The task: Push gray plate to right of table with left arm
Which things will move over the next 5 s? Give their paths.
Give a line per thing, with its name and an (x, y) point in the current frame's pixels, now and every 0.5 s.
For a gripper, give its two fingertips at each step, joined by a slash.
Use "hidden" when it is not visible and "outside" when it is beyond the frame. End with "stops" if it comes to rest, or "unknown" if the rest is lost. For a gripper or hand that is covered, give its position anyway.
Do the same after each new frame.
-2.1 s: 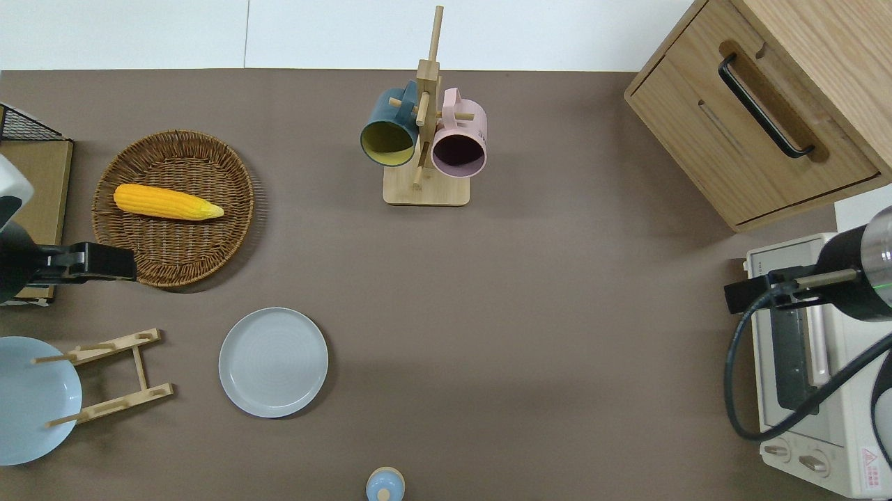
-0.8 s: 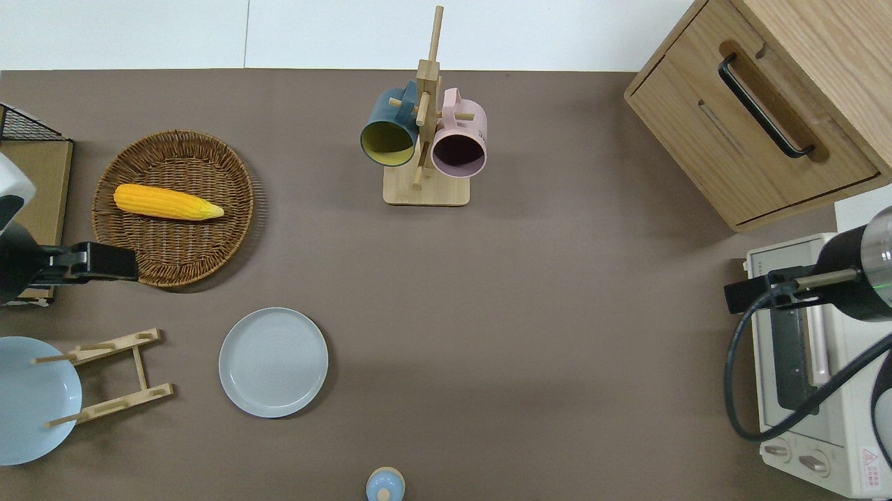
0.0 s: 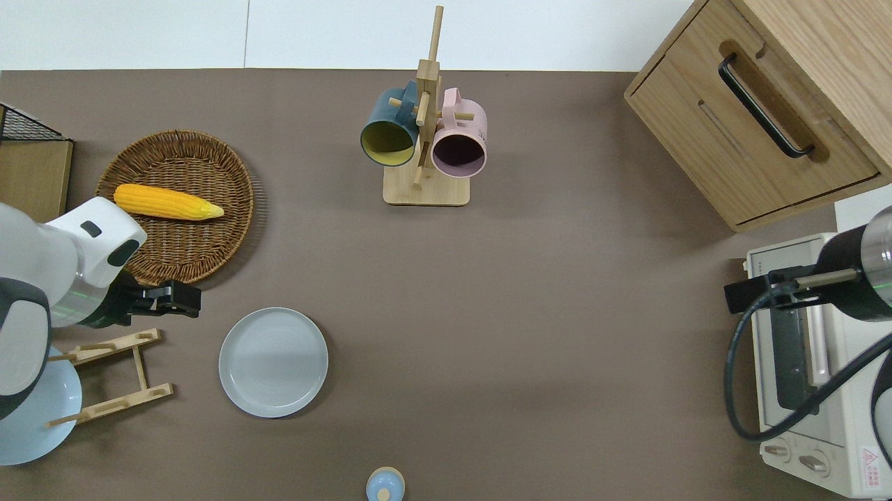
gray plate: (273, 362) (273, 362) (273, 362) (273, 362) (273, 362) (273, 362) (272, 360) (306, 360) (341, 360) (397, 367) (456, 374)
left gripper: (199, 295)/(198, 309) (221, 331)/(220, 342) (238, 354)/(238, 365) (243, 354)/(243, 365) (248, 354)/(248, 366) (249, 354)/(249, 365) (236, 352)/(236, 363) (271, 355)/(271, 365) (307, 357)/(307, 367) (365, 366)/(365, 376) (426, 376)/(426, 387)

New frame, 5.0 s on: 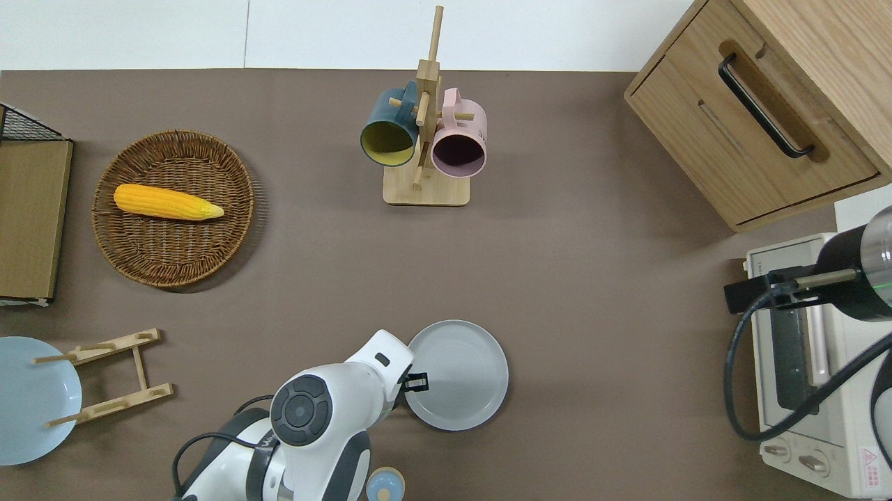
gray plate: (456, 374) (493, 367) (502, 363) (505, 361) (520, 356) (538, 349) stops
left gripper: (426, 376)/(426, 387) (465, 369)/(465, 380) (474, 366)/(474, 377) (477, 365)/(478, 375) (493, 359)/(495, 370) (513, 352)/(515, 363) (517, 351)/(519, 361) (516, 344)/(517, 354) (455, 312)/(457, 322) (379, 279)/(381, 290) (253, 252)/(253, 264)

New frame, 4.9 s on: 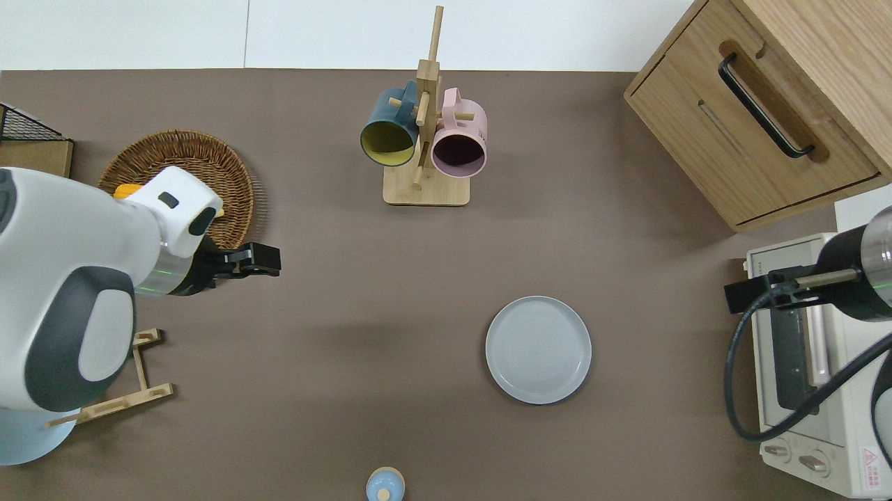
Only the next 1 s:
left gripper: (279, 255)/(279, 267) (181, 243)/(181, 257) (151, 251)/(151, 265)

